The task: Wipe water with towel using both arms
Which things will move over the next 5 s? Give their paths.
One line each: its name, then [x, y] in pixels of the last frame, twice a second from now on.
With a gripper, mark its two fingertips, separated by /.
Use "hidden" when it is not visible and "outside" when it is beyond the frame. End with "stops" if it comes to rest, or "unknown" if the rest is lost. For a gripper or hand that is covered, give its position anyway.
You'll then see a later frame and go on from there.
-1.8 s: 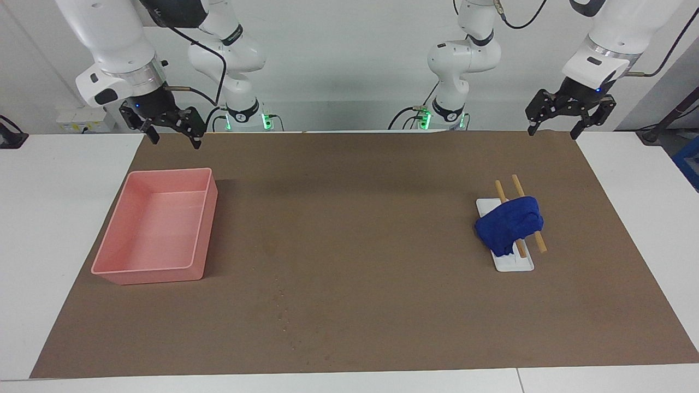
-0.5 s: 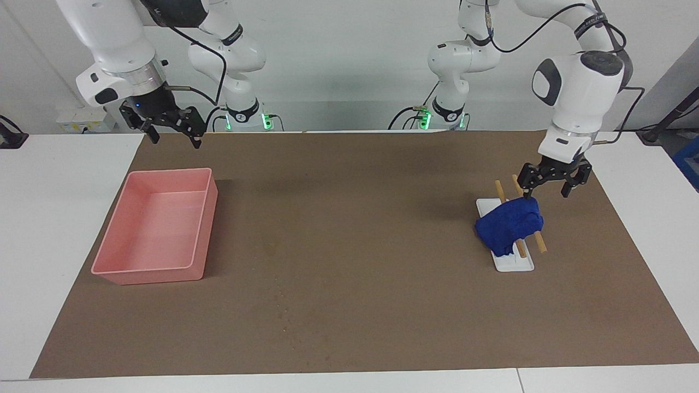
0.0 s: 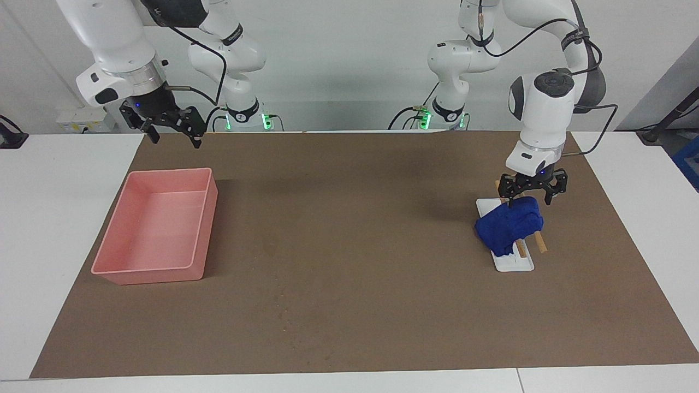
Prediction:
blue towel: [509, 224] [509, 224] [509, 224] [512, 222] [515, 220] [510, 204] [438, 185] [364, 166] [342, 161] [338, 159] [337, 158]
robot's left gripper: [512, 206]/[547, 203] [512, 213]/[547, 209] [512, 215]/[536, 213] [528, 212]/[534, 212] [532, 208]/[538, 207] [522, 190]/[525, 188] [444, 167]/[444, 164] [376, 152]/[374, 149] [352, 147]/[351, 144] [347, 144]/[346, 141] [343, 141]/[342, 139]
robot's right gripper: [157, 140]/[196, 144] [157, 139]/[196, 144] [157, 139]/[197, 144] [157, 139]/[197, 144] [157, 139]/[197, 144] [158, 139]/[197, 143] [187, 137]/[223, 143] [255, 129]/[283, 141] [298, 134]/[316, 149] [309, 137]/[328, 153] [315, 140]/[333, 154]

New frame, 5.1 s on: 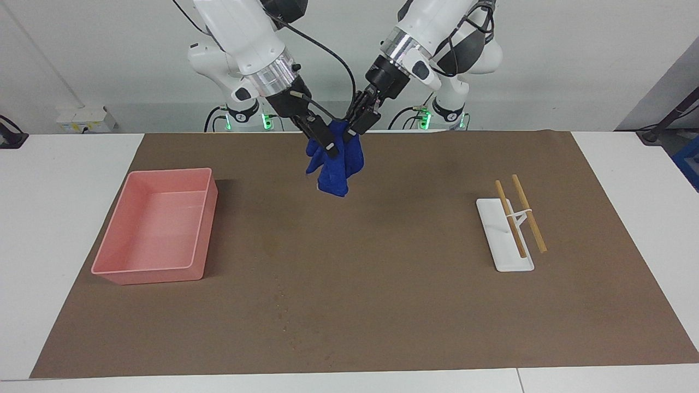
blue towel: [336, 158] [337, 158] [335, 160] [327, 164] [306, 184] [278, 234] [275, 265] [272, 250] [265, 221] [257, 198] [230, 182]
robot's left gripper: [343, 141]/[341, 138] [341, 140]/[340, 138] [341, 141]/[340, 138] [342, 142]/[340, 136] [372, 154]/[369, 141] [429, 175]/[444, 168] [482, 162]/[514, 159] [527, 141]/[564, 142] [524, 142]/[561, 144] [530, 142]/[568, 142] [529, 142]/[567, 142]
robot's right gripper: [315, 141]/[333, 155] [318, 147]/[335, 159] [328, 154]/[331, 157] [325, 156]/[329, 158] [299, 173]/[303, 175] [265, 239]/[270, 240] [270, 269]/[275, 270] [267, 247]/[272, 249] [256, 212]/[260, 214] [248, 185]/[253, 187] [223, 170]/[228, 172]

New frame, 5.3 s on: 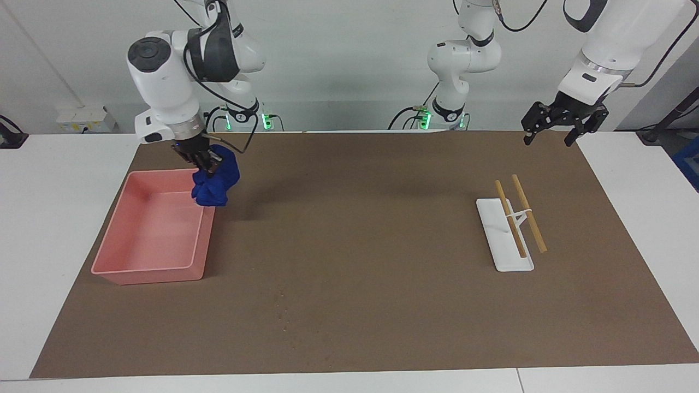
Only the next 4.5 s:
blue towel: [215, 177] [173, 197] [180, 199] stops
robot's right gripper: [183, 179]/[188, 181] [161, 194]/[166, 195] [154, 188]/[174, 193] [128, 158]/[163, 165] [153, 141]/[192, 147] [157, 138]/[198, 143] [156, 134]/[197, 140] [150, 132]/[190, 138] [148, 132]/[188, 138] [156, 135]/[196, 139]

